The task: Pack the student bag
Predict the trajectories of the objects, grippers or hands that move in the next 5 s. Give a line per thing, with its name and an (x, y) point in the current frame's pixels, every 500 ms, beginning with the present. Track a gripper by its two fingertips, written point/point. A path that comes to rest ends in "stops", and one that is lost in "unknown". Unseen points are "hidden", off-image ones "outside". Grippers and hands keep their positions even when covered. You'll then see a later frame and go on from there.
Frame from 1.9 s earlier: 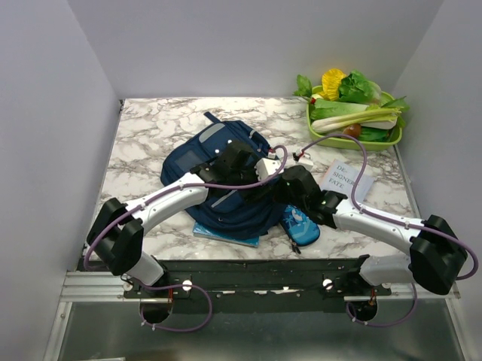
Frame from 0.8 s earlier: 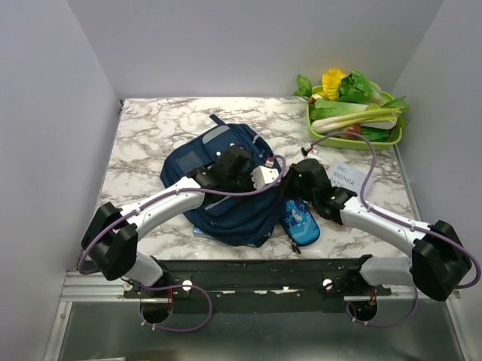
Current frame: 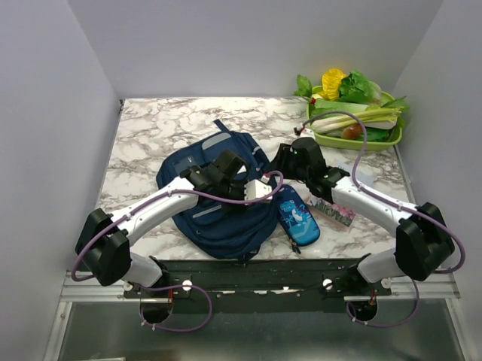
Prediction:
navy blue backpack: (220, 193) (214, 194) (211, 195) (210, 200) (209, 201) (209, 200) (209, 196) (209, 195) (209, 195) (208, 194) (205, 192)
robot's left gripper: (245, 211)/(245, 212) (225, 203)/(225, 203) (218, 191)/(218, 191) (212, 216)/(212, 216) (210, 219)/(210, 219) (210, 217)/(210, 217) (212, 205)/(212, 205) (212, 207)/(212, 207) (226, 197)/(231, 213) (231, 199)/(237, 217) (233, 210)/(233, 210)
robot's right gripper: (269, 165)/(280, 167) (284, 183)/(293, 182) (271, 191)/(279, 186) (262, 187)/(269, 181) (253, 196)/(259, 187) (250, 197)/(253, 192) (260, 196)/(260, 196) (257, 190)/(264, 184) (261, 195)/(267, 190) (262, 192)/(269, 186) (254, 177)/(262, 165)

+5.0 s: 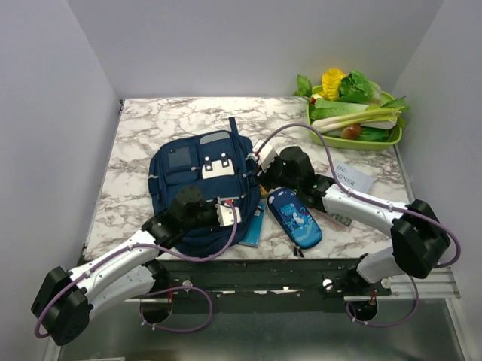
navy blue backpack: (205, 192) (204, 192) (203, 193) (204, 193) (209, 192) (211, 188) (212, 184) (210, 180) (208, 174) (208, 171) (211, 176)
robot's left gripper: (233, 210)/(233, 210) (228, 207)/(228, 207) (227, 207)/(227, 207) (226, 208)/(226, 208) (229, 201)/(229, 201) (233, 193)/(233, 193) (243, 172)/(243, 172) (243, 156)/(243, 156) (237, 154)/(237, 154) (235, 141)/(235, 141) (234, 148)/(234, 148)
robot's right gripper: (254, 177)/(262, 165) (251, 180)/(254, 168) (245, 181)/(247, 170) (245, 178)/(245, 178) (252, 188)/(252, 188) (250, 208)/(250, 208) (235, 208)/(235, 208) (221, 215)/(221, 215) (194, 210)/(195, 209) (216, 215)/(231, 195) (283, 216)/(305, 214)

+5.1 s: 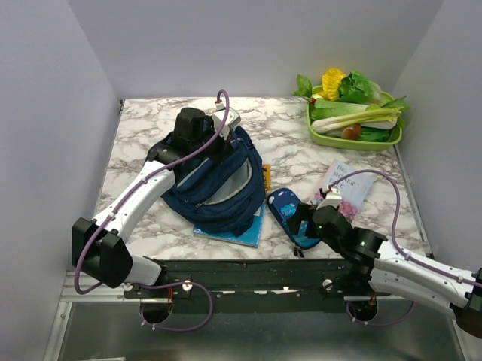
blue cartoon pencil case: (295, 219) (294, 218) (290, 216) (282, 217) (278, 212) (275, 206) (270, 201) (250, 200) (232, 195) (224, 185) (229, 184)
robot's left gripper: (234, 149)/(234, 149) (235, 157)/(235, 157) (235, 158)/(235, 158) (235, 158)/(235, 158) (236, 158)/(236, 158) (236, 158)/(236, 158) (236, 158)/(236, 158) (236, 157)/(236, 157) (235, 156)/(235, 156) stops
robot's right gripper: (288, 219)/(310, 220) (307, 220)/(329, 230) (295, 217)/(314, 227) (281, 224)/(294, 230) (271, 219)/(282, 221) (265, 220)/(279, 222) (276, 208)/(283, 208) (262, 206)/(267, 206) (234, 198)/(240, 198) (218, 173)/(236, 173) (226, 201)/(240, 192)

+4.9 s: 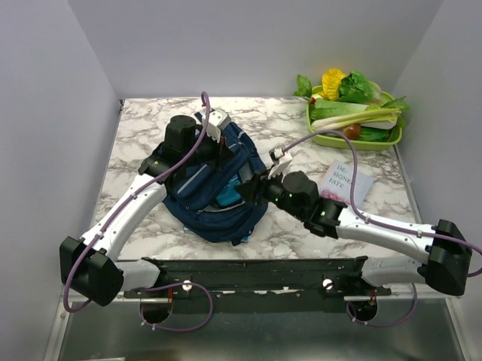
navy blue backpack: (212, 180) (219, 168) (221, 167) stops
blue cartoon pencil case: (227, 187) (241, 171) (244, 169) (248, 167) (249, 166) (250, 166) hidden hidden hidden hidden hidden
robot's left gripper: (234, 152)/(234, 152) (244, 137)/(244, 137) (253, 133)/(253, 133) (253, 131)/(253, 131) (253, 130)/(253, 130) (253, 131)/(253, 131) (238, 129)/(254, 138) (230, 176)/(237, 190) (237, 180)/(241, 198) (241, 180)/(243, 189) (244, 185)/(244, 185)
robot's right gripper: (234, 187)/(245, 183) (211, 223)/(229, 210) (228, 206)/(246, 201) (226, 199)/(239, 196) (224, 194)/(238, 191) (234, 194)/(234, 194) (245, 202)/(245, 202) (249, 202)/(249, 202) (248, 202)/(248, 202) (249, 201)/(249, 201) (254, 199)/(254, 199)

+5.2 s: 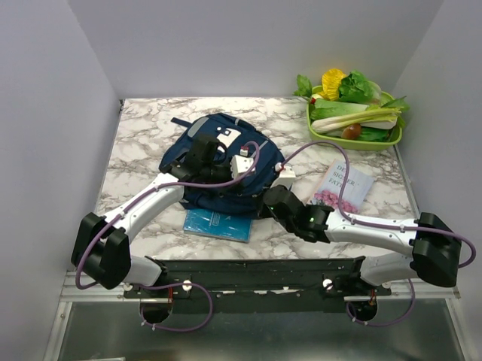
navy blue backpack: (223, 166) (222, 170) (222, 174) (221, 178) (219, 179) (218, 180) (219, 184) (226, 201) (227, 207) (225, 205) (222, 202)
robot's left gripper: (244, 186)/(244, 186) (239, 193)/(239, 193) (228, 204)/(228, 204) (224, 202)/(224, 203) (252, 179)/(257, 189) (254, 175)/(258, 182) (259, 188)/(259, 188) (248, 217)/(248, 217) (245, 225)/(245, 225) (240, 210)/(240, 210) (234, 192)/(234, 192)
robot's right gripper: (256, 198)/(256, 198) (271, 192)/(271, 192) (281, 182)/(281, 182) (275, 179)/(275, 179) (271, 181)/(271, 181) (269, 182)/(269, 182) (271, 186)/(271, 186) (274, 190)/(274, 190) (269, 183)/(279, 180) (282, 199)/(294, 195) (276, 207)/(286, 201)

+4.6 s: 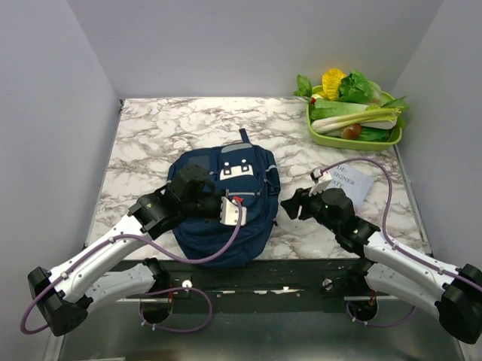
navy blue backpack: (224, 204) (222, 201) (221, 200) (221, 200) (221, 200) (221, 199) (221, 196) (222, 189) (221, 188) (218, 194) (215, 197)
robot's left gripper: (238, 207)/(238, 207) (234, 193)/(234, 193) (234, 191)/(234, 191) (235, 190)/(235, 190) (235, 190)/(235, 190) (235, 190)/(235, 190) (238, 183)/(238, 183) (244, 178)/(244, 178) (236, 179)/(236, 179) (231, 183)/(231, 183) (230, 184)/(230, 184)
robot's right gripper: (282, 202)/(293, 198) (275, 207)/(283, 201) (267, 211)/(275, 203) (272, 210)/(281, 203) (270, 214)/(277, 208) (265, 214)/(268, 210) (270, 212)/(270, 212) (266, 214)/(266, 214) (271, 213)/(286, 201) (260, 215)/(270, 203) (261, 212)/(263, 209)

